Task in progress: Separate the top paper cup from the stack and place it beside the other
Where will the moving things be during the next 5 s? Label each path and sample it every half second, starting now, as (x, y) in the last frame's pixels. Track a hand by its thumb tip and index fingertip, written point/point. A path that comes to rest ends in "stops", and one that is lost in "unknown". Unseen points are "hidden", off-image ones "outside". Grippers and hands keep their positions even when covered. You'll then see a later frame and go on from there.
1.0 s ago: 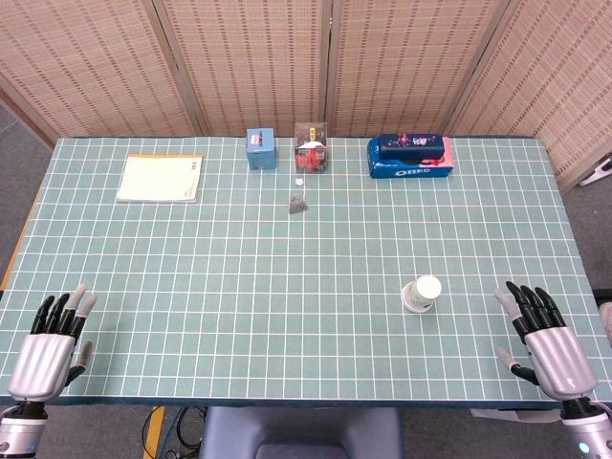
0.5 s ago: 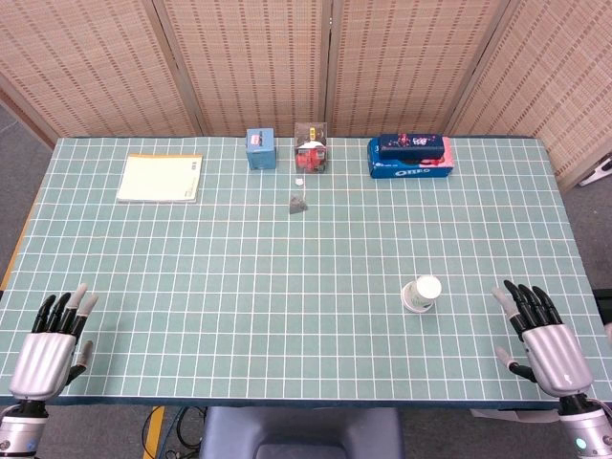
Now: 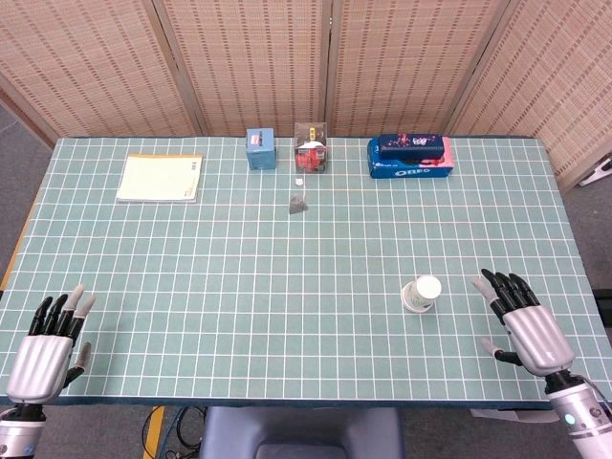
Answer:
white paper cup: (423, 292) (423, 292) (423, 292) (423, 292) (423, 292) (423, 292) (422, 291) (420, 288) (424, 281) (447, 279) (474, 285)
right robot hand: (482, 339)/(471, 277) (461, 321)/(446, 259) (446, 311)/(429, 255) (438, 307)/(423, 260) (435, 305)/(422, 264) (434, 304)/(422, 268) (432, 302)/(423, 272) (431, 299)/(423, 270) (438, 293)/(429, 262) (462, 293)/(452, 260) (489, 297)/(483, 266)

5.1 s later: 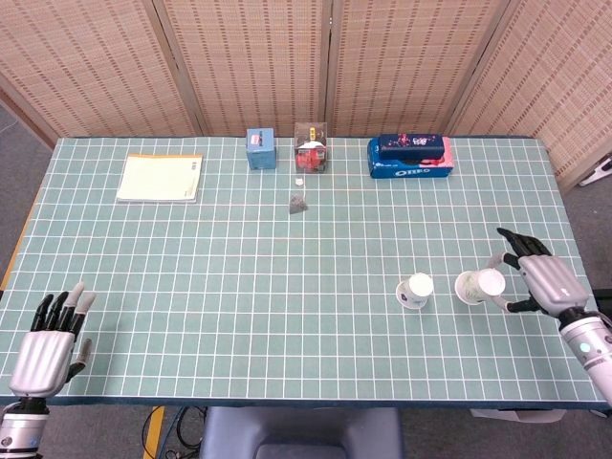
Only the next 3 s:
white paper cup: (479, 286) (470, 292) (463, 289) stops
left robot hand: (89, 339)/(95, 294) (85, 340)/(90, 294) (85, 341)/(90, 294) (84, 341)/(89, 294) (89, 341)/(94, 295) (95, 341)/(101, 295) (100, 341)/(108, 296)
right robot hand: (493, 298)/(489, 267) (483, 301)/(476, 272) (474, 297)/(469, 269) (473, 296)/(465, 248) (484, 311)/(480, 256) (499, 329)/(499, 271) (514, 348)/(518, 287)

